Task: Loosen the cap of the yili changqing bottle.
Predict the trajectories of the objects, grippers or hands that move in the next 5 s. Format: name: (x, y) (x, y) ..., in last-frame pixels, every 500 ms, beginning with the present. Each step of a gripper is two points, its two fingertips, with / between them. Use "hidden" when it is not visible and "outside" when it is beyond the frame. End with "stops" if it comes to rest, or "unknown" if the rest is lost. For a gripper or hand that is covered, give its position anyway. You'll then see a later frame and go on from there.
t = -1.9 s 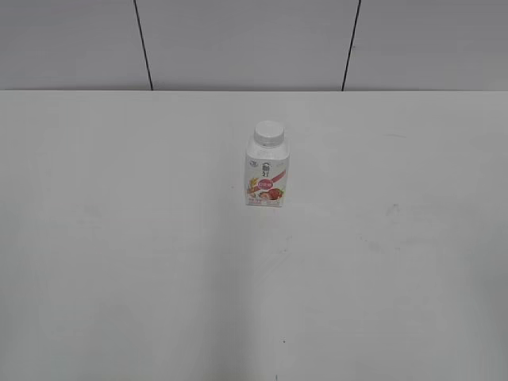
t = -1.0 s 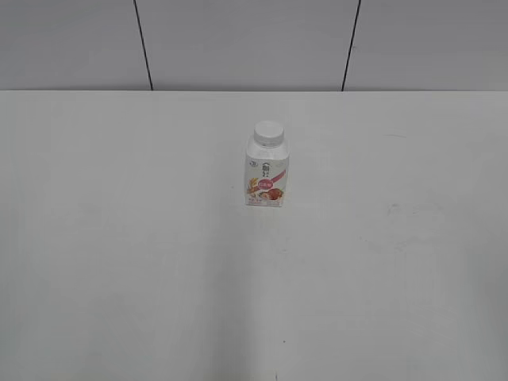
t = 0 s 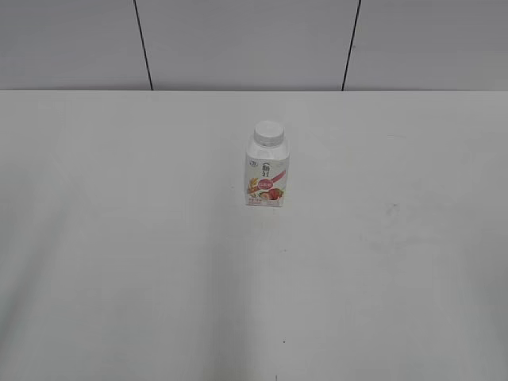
robot's left gripper: outside outside (43, 102)/(91, 115) (105, 113)/(146, 124) (154, 145)/(177, 171) (196, 152)/(204, 185) (221, 153)/(223, 182) (246, 161)/(248, 189) (267, 163)/(270, 190) (279, 170)/(283, 197) (279, 176)/(282, 202)

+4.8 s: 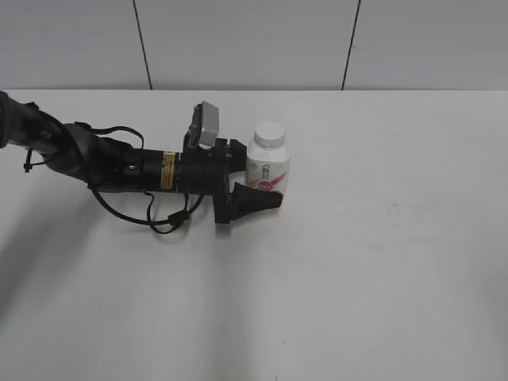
white yogurt bottle: (268, 172) (269, 179) (269, 187) (270, 196) (270, 205) (271, 211) (271, 213) stops
white bottle cap: (270, 134) (271, 141) (272, 149) (272, 157) (272, 165) (272, 171) (273, 173) (273, 175) stops
robot's left gripper: (279, 172)/(282, 199) (280, 180)/(281, 200) (275, 187)/(276, 208) (283, 211)/(285, 234) (281, 209)/(285, 232) (281, 214)/(284, 239) stops
robot's right gripper: outside outside outside outside outside outside outside outside outside (478, 134)/outside (328, 136)/(370, 144)

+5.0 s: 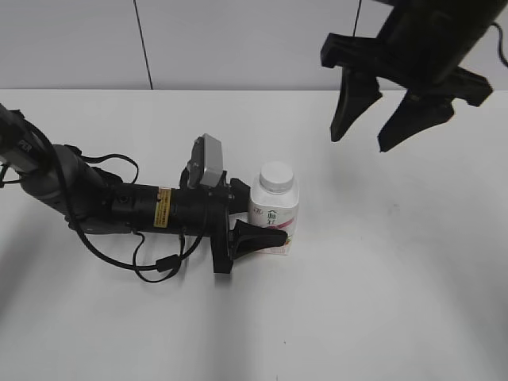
robot's right gripper: (334, 136)/(377, 144) (274, 151)/(312, 156) (263, 163)/(300, 168) (256, 172)/(293, 176) (261, 177)/(293, 180) (262, 180)/(290, 175) (262, 183)/(277, 167) (267, 187)/(269, 166) (277, 188)/(270, 165) (277, 188)/(269, 165) (265, 184)/(263, 156)

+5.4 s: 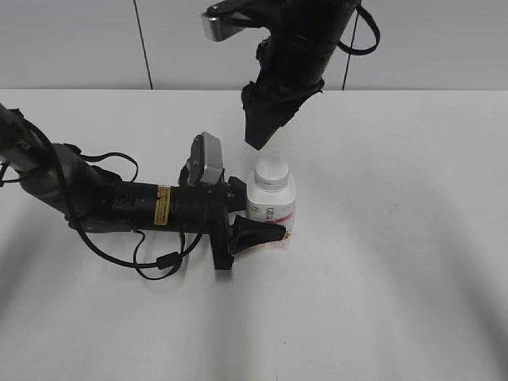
robot's right gripper: (255, 144)/(274, 123) (256, 134)/(294, 130) (256, 158)/(295, 158) (255, 158)/(294, 158) (251, 170)/(289, 172) (254, 171)/(286, 172) (255, 177)/(286, 179) (258, 184)/(279, 173) (266, 189)/(271, 169) (275, 190)/(267, 168) (276, 190)/(267, 168)

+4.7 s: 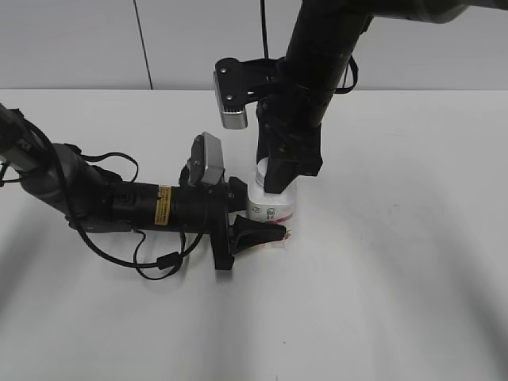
robot's right gripper: (276, 190)/(267, 168) (277, 191)/(267, 167) (277, 201)/(266, 168) (266, 173)/(265, 140) (250, 164)/(283, 148) (252, 156)/(297, 154) (252, 157)/(297, 157) (249, 170)/(294, 169) (252, 172)/(292, 172) (251, 172)/(286, 173) (255, 173)/(285, 173)

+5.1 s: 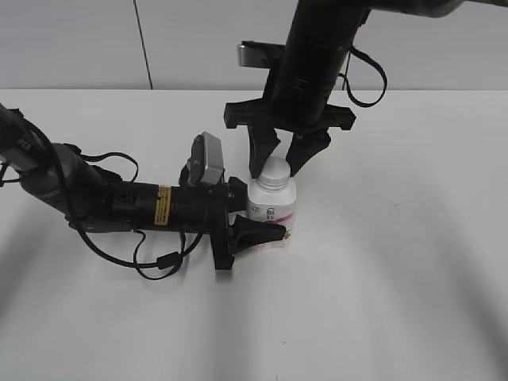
white bottle cap: (274, 170) (274, 170) (273, 170) (273, 170) (276, 165) (288, 148) (336, 125) (404, 121) (424, 159) (431, 182) (428, 188)
robot's right gripper: (255, 174)/(285, 172) (259, 179)/(278, 166) (265, 183)/(270, 163) (272, 184)/(269, 162) (275, 182)/(271, 159) (280, 160)/(277, 137) (316, 138)/(325, 119) (418, 114)/(441, 110) (420, 167)/(443, 167) (413, 183)/(436, 183) (412, 187)/(434, 187)

